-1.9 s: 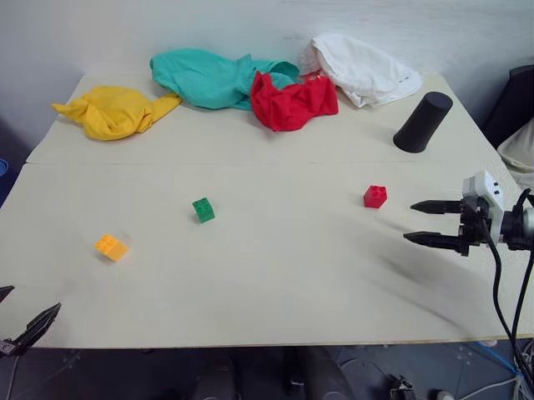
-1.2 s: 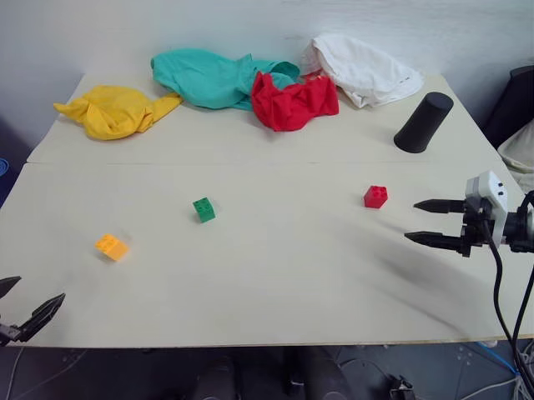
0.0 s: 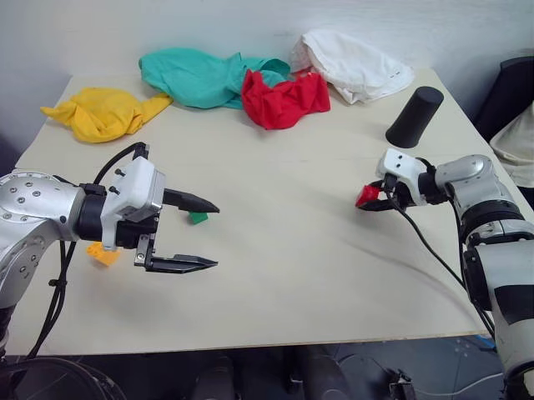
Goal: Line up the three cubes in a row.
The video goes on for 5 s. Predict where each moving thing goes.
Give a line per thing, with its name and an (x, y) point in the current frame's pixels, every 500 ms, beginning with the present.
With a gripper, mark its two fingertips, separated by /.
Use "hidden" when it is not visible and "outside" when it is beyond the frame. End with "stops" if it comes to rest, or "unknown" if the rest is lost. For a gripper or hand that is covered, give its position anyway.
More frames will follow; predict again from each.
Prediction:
red toy block: (368, 196) (341, 249) (332, 275) (334, 278) stops
green toy block: (196, 212) (203, 209) (203, 209) (205, 209) (209, 208) (210, 208) (211, 207) (209, 208) (241, 255) (258, 270) (260, 267)
yellow toy block: (103, 252) hidden (111, 248) (114, 245) (119, 242) (119, 242) (121, 241) hidden (122, 240) (122, 240) hidden
left gripper: (220, 211)/(219, 263) (230, 233)/(224, 287) (239, 242)/(230, 295) (209, 236)/(208, 284) (155, 224)/(167, 264) (157, 199)/(174, 231) (203, 191)/(218, 221) (215, 201)/(224, 218) (254, 251)/(253, 270) (272, 267)/(270, 285) (254, 240)/(259, 272)
right gripper: (365, 187)/(357, 207) (334, 238)/(335, 261) (325, 264)/(327, 286) (325, 251)/(327, 278) (327, 226)/(330, 261) (327, 214)/(329, 254) (324, 214)/(323, 254) (324, 217)/(322, 256) (352, 241)/(358, 286) (364, 251)/(371, 298) (354, 241)/(362, 286)

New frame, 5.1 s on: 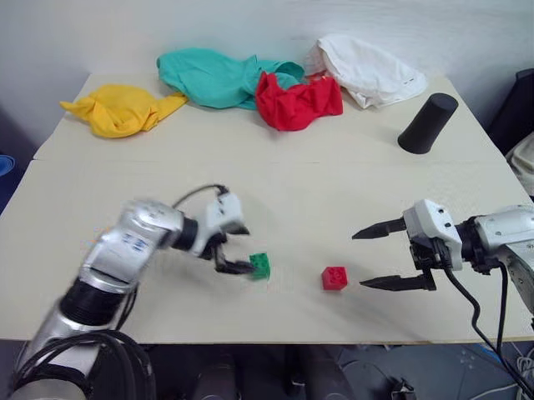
green toy block: (259, 266) (264, 264) (266, 264) (264, 264) (266, 262) (263, 265) (260, 267) (257, 269) (251, 271) stops
left gripper: (249, 233)/(256, 268) (94, 247)/(126, 267) (177, 220)/(197, 256) (266, 238)/(285, 268) (270, 251)/(286, 277) (272, 257)/(281, 280) (273, 263)/(275, 283) (253, 261)/(255, 281) (152, 234)/(169, 261) (84, 237)/(115, 260) (104, 234)/(133, 252)
right gripper: (351, 238)/(360, 283) (330, 217)/(342, 261) (335, 226)/(348, 269) (355, 251)/(368, 300) (355, 242)/(363, 291) (351, 244)/(360, 293) (348, 246)/(357, 295) (344, 243)/(353, 292) (334, 224)/(344, 271) (322, 216)/(334, 262) (313, 220)/(325, 266)

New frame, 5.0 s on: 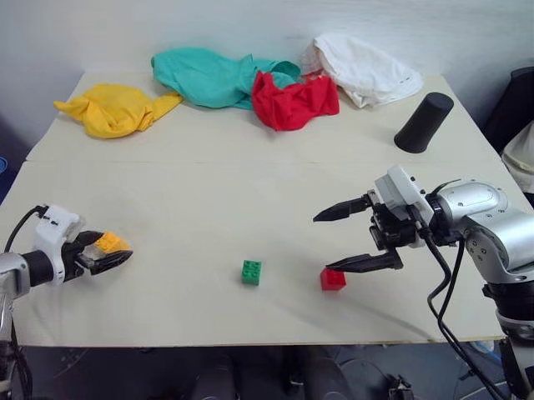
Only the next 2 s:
yellow toy block: (112, 245) (127, 245) (164, 252) (179, 266) (179, 266)
left gripper: (104, 234)/(133, 252) (133, 237)/(148, 251) (174, 246)/(178, 263) (189, 257)/(184, 285) (185, 253)/(178, 295)
right gripper: (313, 220)/(325, 266) (317, 224)/(328, 271) (331, 232)/(342, 280) (348, 241)/(356, 289) (355, 246)/(362, 293)

